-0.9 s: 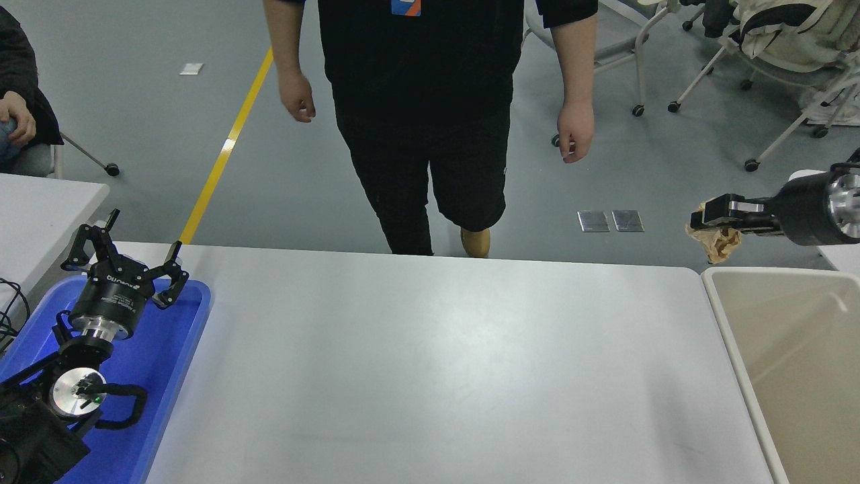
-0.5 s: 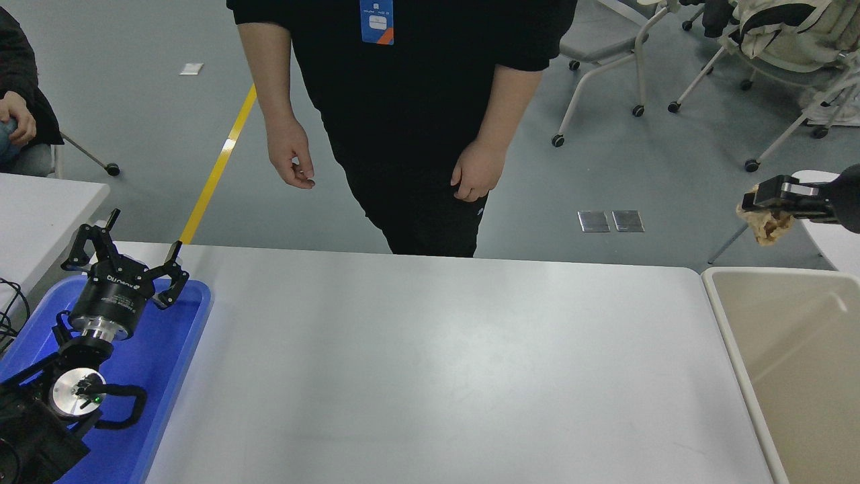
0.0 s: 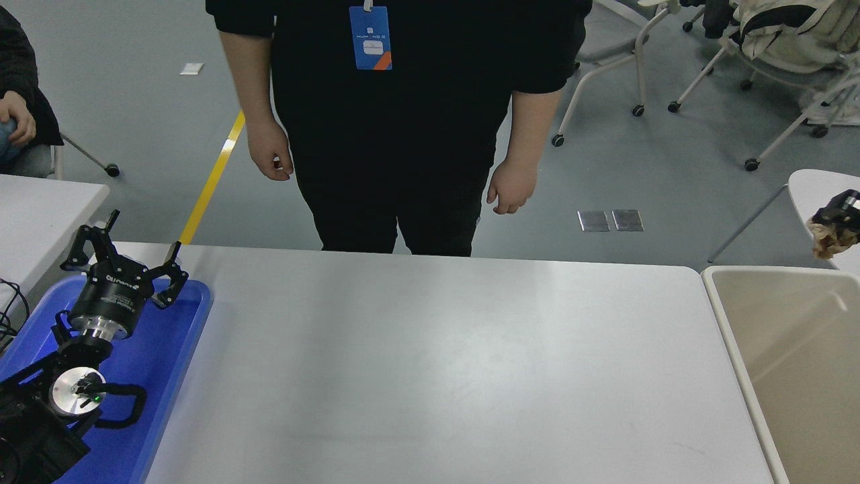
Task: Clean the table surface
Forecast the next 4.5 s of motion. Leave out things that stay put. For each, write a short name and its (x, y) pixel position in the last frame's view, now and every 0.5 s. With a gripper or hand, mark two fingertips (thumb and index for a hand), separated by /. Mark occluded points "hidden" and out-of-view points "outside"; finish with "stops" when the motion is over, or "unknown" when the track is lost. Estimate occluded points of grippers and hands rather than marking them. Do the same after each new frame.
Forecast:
crumpled brown paper: (830, 235) (840, 302) (827, 363) (816, 375) (809, 382) hidden hidden hidden hidden hidden
wheeled chair with beige jacket: (782, 67) (782, 67) (782, 67) (782, 67) (781, 67) (774, 66) (763, 63) (762, 62) (771, 64) (779, 66)
left hand of standing person: (289, 171)/(284, 179) (318, 211)/(311, 224) (454, 203)/(443, 215) (544, 211)/(534, 224) (671, 186)/(662, 205) (772, 130)/(767, 151) (777, 106)/(771, 121) outside (584, 18)/(575, 26) (551, 35)/(544, 44)
right hand of standing person: (488, 200)/(496, 211) (440, 145)/(444, 151) outside outside outside (532, 90)/(531, 100) outside (576, 77)/(574, 93) (633, 105)/(637, 115) (661, 142)/(665, 153)
robot's right gripper: (824, 220)/(824, 220) (844, 288)/(844, 288) (843, 339)/(843, 339) (813, 342)/(853, 390) (811, 336)/(848, 385) (835, 323)/outside (804, 255)/(808, 308) (719, 190)/(689, 238) (666, 197)/(622, 234) (650, 218)/(606, 252)

